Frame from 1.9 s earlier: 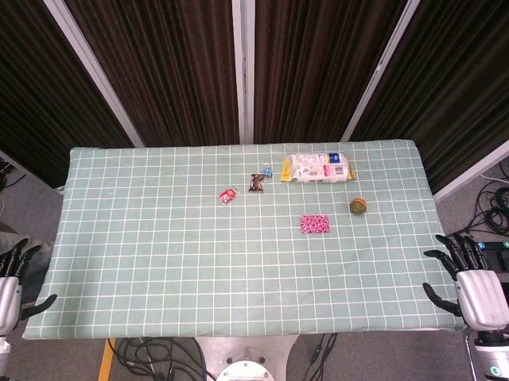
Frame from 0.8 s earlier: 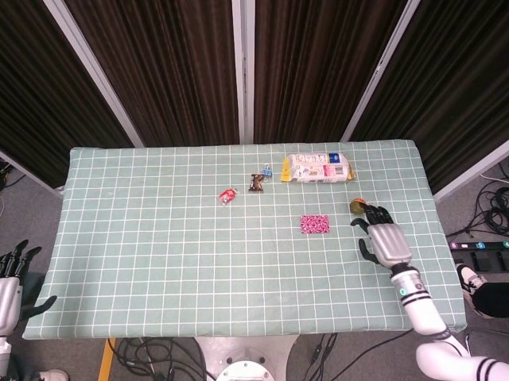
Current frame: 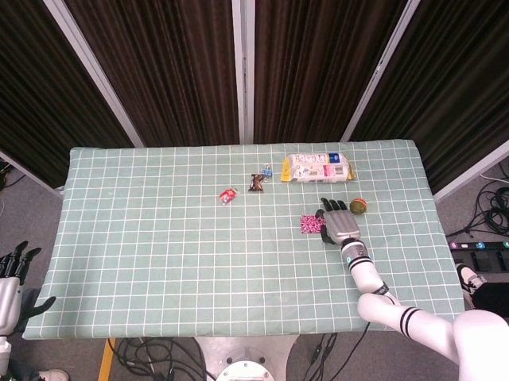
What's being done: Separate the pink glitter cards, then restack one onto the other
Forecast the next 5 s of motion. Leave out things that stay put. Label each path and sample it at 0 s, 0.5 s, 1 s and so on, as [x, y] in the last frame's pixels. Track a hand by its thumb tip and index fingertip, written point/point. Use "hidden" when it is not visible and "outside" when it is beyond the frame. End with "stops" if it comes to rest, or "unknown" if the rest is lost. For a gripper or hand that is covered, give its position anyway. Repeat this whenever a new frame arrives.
pink glitter card: [315, 224] [316, 229] [319, 248] [321, 256] stops
pink glitter card: hidden [315, 226] [317, 231] [317, 231] [317, 231] [317, 231] [320, 230] [325, 230] [329, 228] [338, 225] hidden
right robot hand: [323, 227]/[316, 216] [321, 233]/[315, 221] [326, 252]/[319, 240] [328, 248]/[321, 237] [323, 230]/[317, 218] [305, 240]/[298, 231] [313, 242]/[305, 232] [328, 240]/[322, 228] [320, 243]/[313, 233] [328, 242]/[321, 232] [331, 241]/[325, 229]

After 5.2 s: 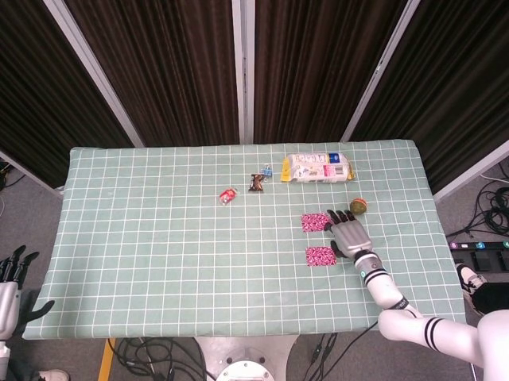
pink glitter card: [316, 222] [316, 222] [316, 222] [315, 224] [315, 226] [320, 244] [322, 253] stops
right robot hand: [332, 241]/[325, 229] [323, 237]/[316, 211] [319, 233]/[311, 207] [318, 234]/[311, 209] [318, 235]/[312, 211] [325, 253]/[319, 229] [326, 263]/[321, 238] [324, 264]/[317, 239] [326, 260]/[320, 235] [336, 239]/[331, 211] [338, 235]/[332, 207]

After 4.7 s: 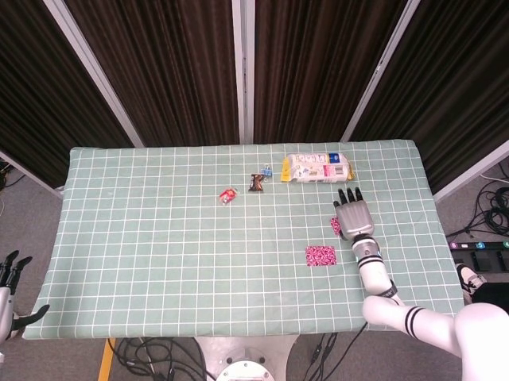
pink glitter card: [345, 223] [345, 223] [345, 223] [346, 225] [340, 226] [333, 240] [324, 251] [320, 254] stops
left robot hand: [49, 306]/[32, 258] [49, 306]/[33, 258] [51, 307]/[34, 259] [51, 308]/[34, 259] [51, 307]/[34, 259] [52, 305]/[36, 257] [53, 307]/[36, 258] [51, 307]/[35, 259] [51, 306]/[34, 258] [52, 304]/[35, 256] [56, 298]/[41, 250]
right robot hand: [340, 233]/[334, 203] [337, 236]/[330, 209] [340, 237]/[334, 210] [340, 237]/[334, 211] [337, 238]/[329, 212] [330, 253]/[325, 226] [322, 263]/[315, 236] [317, 265]/[311, 238] [319, 264]/[313, 235] [333, 261]/[328, 230] [381, 260]/[379, 225]

